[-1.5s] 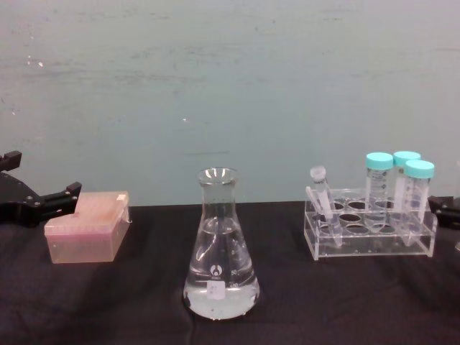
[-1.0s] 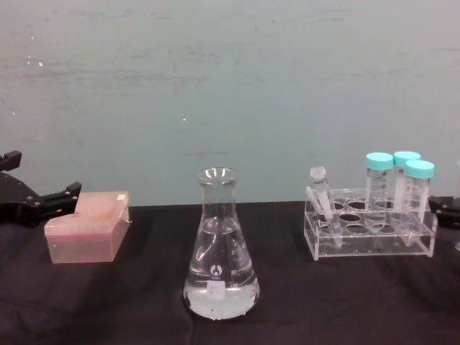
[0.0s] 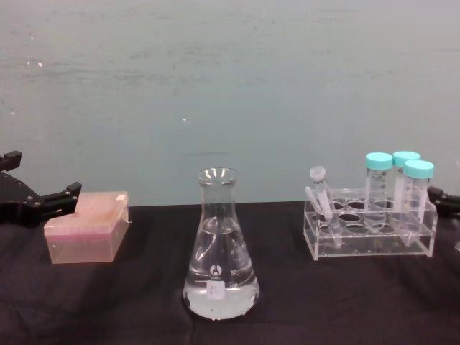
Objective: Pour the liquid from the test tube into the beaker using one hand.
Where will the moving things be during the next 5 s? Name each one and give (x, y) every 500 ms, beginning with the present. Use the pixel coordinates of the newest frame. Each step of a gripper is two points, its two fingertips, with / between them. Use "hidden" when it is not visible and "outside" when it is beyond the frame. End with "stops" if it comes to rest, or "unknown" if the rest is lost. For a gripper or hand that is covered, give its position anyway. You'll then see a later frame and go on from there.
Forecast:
right black gripper: (430, 193)/(459, 160) (393, 175)/(430, 141) (355, 157)/(399, 123) (334, 159)/(375, 127) (320, 168)/(357, 137) (311, 179)/(345, 148) (304, 190)/(337, 158) (302, 197)/(333, 164) (301, 201)/(332, 169) stops

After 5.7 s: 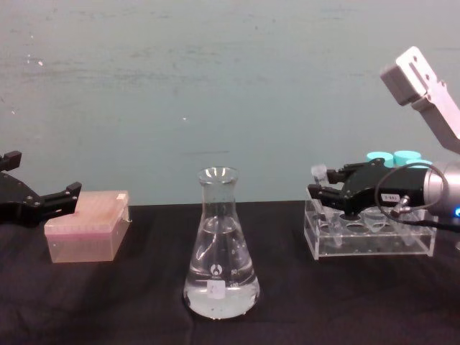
small clear plastic test tube: (328, 205) (328, 202) (327, 197) (321, 176) (312, 156) (304, 136) (291, 127) (273, 127) (261, 131) (256, 134) (255, 138)
right black gripper: (310, 190)/(326, 176) (313, 188)/(325, 177) (312, 183)/(324, 172) (307, 162)/(319, 152) (298, 144)/(310, 133) (289, 126)/(301, 113) (275, 121)/(286, 106) (254, 126)/(264, 108) (240, 133)/(247, 113) (236, 140)/(240, 119) (235, 147)/(236, 125)

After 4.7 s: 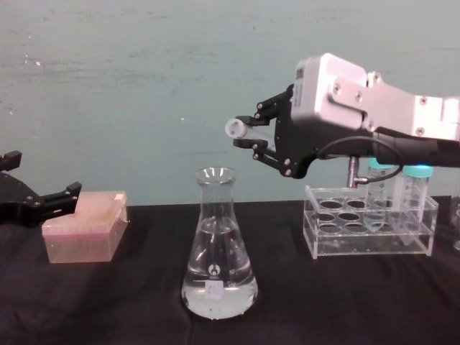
small clear plastic test tube: (256, 136) (255, 139) (253, 140) (252, 142) (250, 143) (250, 143) (251, 142) (249, 141) (249, 140) (247, 137) (245, 136)
right black gripper: (236, 142)/(238, 121) (235, 150)/(235, 127) (234, 152)/(233, 129) (232, 154)/(230, 132) (231, 156)/(228, 134) (233, 157)/(229, 135) (234, 157)/(229, 137) (234, 157)/(228, 136) (234, 157)/(226, 137) (233, 154)/(226, 134) (231, 153)/(223, 133)

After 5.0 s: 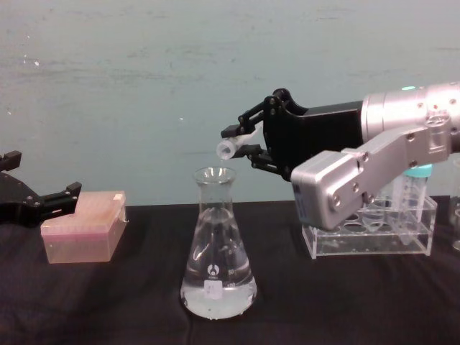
small clear plastic test tube: (245, 136) (245, 133) (250, 124) (279, 95) (310, 107) (321, 128) (326, 149) (326, 164) (327, 178) (328, 182) (327, 189)
right black gripper: (231, 153)/(223, 133) (232, 151)/(223, 131) (234, 140)/(229, 119) (260, 99)/(266, 80) (294, 97)/(307, 83) (307, 112)/(319, 102) (313, 132)/(324, 122) (313, 148)/(324, 138) (313, 163)/(325, 153) (314, 167)/(325, 156) (310, 170)/(328, 154)

